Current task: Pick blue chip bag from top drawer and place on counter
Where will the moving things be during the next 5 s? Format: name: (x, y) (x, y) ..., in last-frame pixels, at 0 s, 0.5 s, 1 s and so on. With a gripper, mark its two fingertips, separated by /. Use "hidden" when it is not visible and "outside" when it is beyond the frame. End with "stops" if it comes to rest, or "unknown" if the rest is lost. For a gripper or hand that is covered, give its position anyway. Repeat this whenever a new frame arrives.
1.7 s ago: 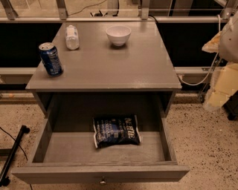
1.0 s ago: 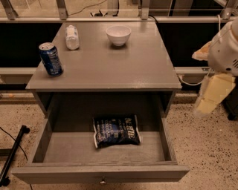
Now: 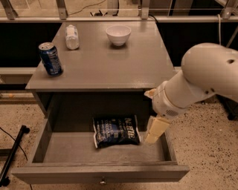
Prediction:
blue chip bag: (116, 131) (116, 131) (116, 131) (116, 131) (116, 131) (114, 131) (113, 130) (114, 131) (118, 135) (120, 138) (120, 138)
robot gripper: (147, 143)/(144, 94) (136, 140)/(136, 106) (128, 139)/(129, 119) (127, 145)/(127, 126) (125, 145)/(125, 131) (122, 141)/(123, 135) (121, 136)/(122, 133) (123, 130)/(124, 128) (131, 124)/(132, 122) (137, 120)/(138, 117) (135, 126)/(135, 121)

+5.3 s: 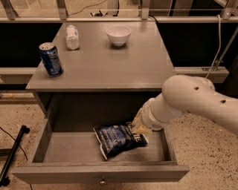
blue chip bag: (120, 138) (120, 138) (120, 138) (120, 138) (121, 137) (127, 132) (138, 121) (153, 107) (160, 88) (138, 74) (118, 66)
robot gripper: (133, 132)/(132, 124) (130, 148)/(130, 116) (129, 158)/(128, 115) (125, 153)/(125, 127) (125, 145)/(125, 130) (131, 136)/(131, 126) (144, 127)/(144, 116) (162, 112)/(162, 100) (169, 92)/(168, 79) (147, 77)/(146, 65) (125, 69)/(125, 57)

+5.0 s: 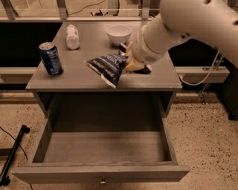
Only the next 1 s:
blue chip bag: (118, 66) (111, 63) (110, 63)
robot gripper: (125, 69)/(125, 57) (116, 67)/(116, 54) (113, 72)/(114, 50)

